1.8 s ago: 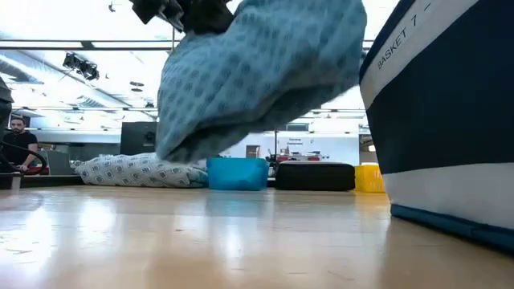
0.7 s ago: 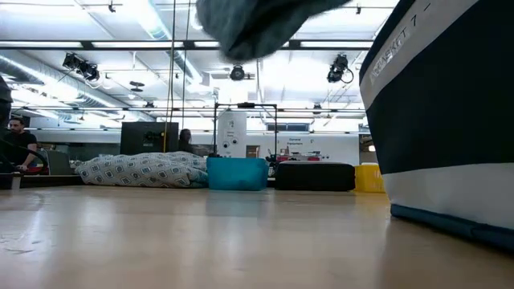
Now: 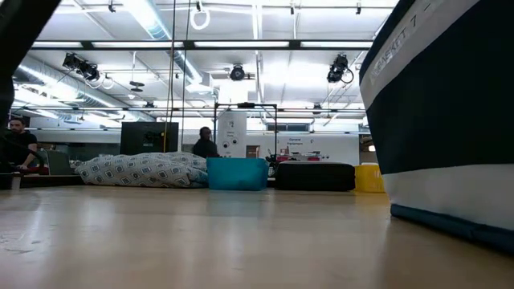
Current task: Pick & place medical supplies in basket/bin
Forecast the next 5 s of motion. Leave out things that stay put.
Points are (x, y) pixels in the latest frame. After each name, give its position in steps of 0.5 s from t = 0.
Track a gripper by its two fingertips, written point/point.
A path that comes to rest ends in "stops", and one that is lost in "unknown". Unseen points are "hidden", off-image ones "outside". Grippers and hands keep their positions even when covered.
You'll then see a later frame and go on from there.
robot's left gripper: outside outside outside outside outside outside outside outside (268, 38)/(268, 38) (190, 140)/(190, 140) (157, 158)/(157, 159)
robot's right gripper: (432, 25)/(417, 37) (432, 25)/(417, 37) (429, 27)/(416, 39) (429, 27)/(416, 39) (429, 29)/(416, 40) (425, 32)/(413, 43) (424, 34)/(412, 45) (426, 32)/(414, 43) (426, 32)/(414, 43) (418, 34)/(407, 45) (362, 77)/(360, 80)

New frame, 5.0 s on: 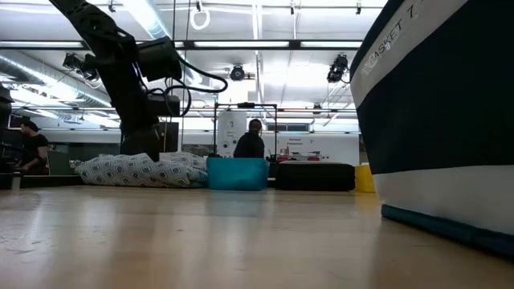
grey diamond-patterned folded gown: (145, 170) (145, 170) (145, 170) (145, 170) (149, 166) (161, 150) (177, 126) (191, 103) (218, 79) (271, 34) (334, 16)
robot's left gripper: (157, 158)/(157, 159) (160, 150)/(156, 164) (161, 164)/(153, 184) (160, 169)/(155, 185) (154, 161)/(154, 163) (173, 122)/(173, 124) (178, 93)/(179, 95) (189, 69)/(190, 71) (209, 46)/(210, 48) outside outside
robot's right gripper: (362, 77)/(360, 80) (354, 94)/(353, 97) (355, 93)/(354, 97) (355, 94)/(354, 97) (356, 93)/(354, 97) (358, 90)/(354, 95) (356, 84)/(353, 90) (375, 50)/(366, 58) (421, 43)/(407, 54) (433, 48)/(417, 58) (445, 35)/(427, 46)

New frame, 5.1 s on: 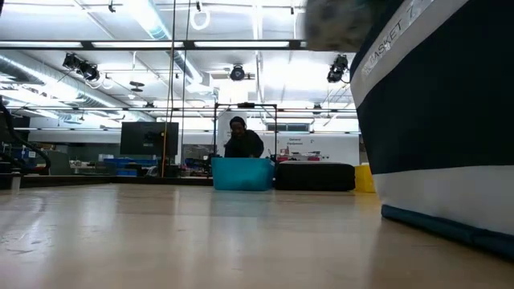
navy and white striped fabric basket: (443, 120) (441, 122) (438, 123) (432, 125) (423, 126) (402, 123) (396, 122) stops
robot's left gripper: outside outside outside (488, 80)/outside (455, 19)/(484, 25) (400, 17)/(404, 32) (345, 9)/(330, 29) outside outside outside (161, 71)/(152, 60)
robot's right gripper: (438, 43)/(423, 53) (435, 52)/(422, 64) (435, 54)/(423, 66) (436, 54)/(423, 66) (435, 54)/(423, 67) (435, 55)/(423, 67) (436, 55)/(423, 67) (436, 55)/(423, 67) (435, 51)/(422, 63) (443, 16)/(426, 30) (426, 28)/(416, 39)

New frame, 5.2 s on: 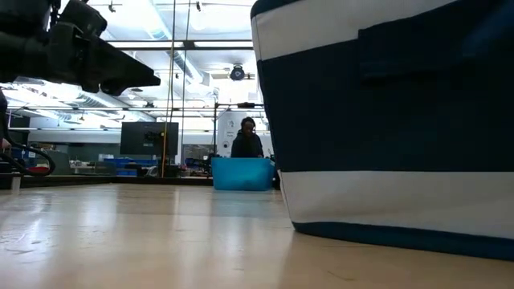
robot's left gripper: (161, 81)/(154, 72) (161, 83)/(157, 72) (162, 78)/(157, 66) (173, 92)/(165, 78) (179, 79)/(177, 66) (180, 85)/(176, 70) (180, 95)/(178, 81) (181, 92)/(176, 77) (172, 69)/(161, 49) (161, 77)/(159, 62) (161, 96)/(160, 78)
robot's right gripper: (434, 21)/(420, 34) (411, 75)/(411, 80) (409, 51)/(409, 60) (429, 25)/(419, 38) (427, 52)/(416, 62) (427, 55)/(412, 66) (413, 73)/(403, 81) (403, 83)/(397, 90) stops

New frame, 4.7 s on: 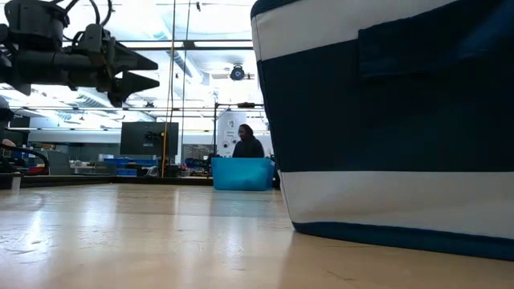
robot's left gripper: (161, 83)/(160, 66) (161, 97)/(157, 77) (156, 76)/(148, 56) (147, 91)/(140, 72) stops

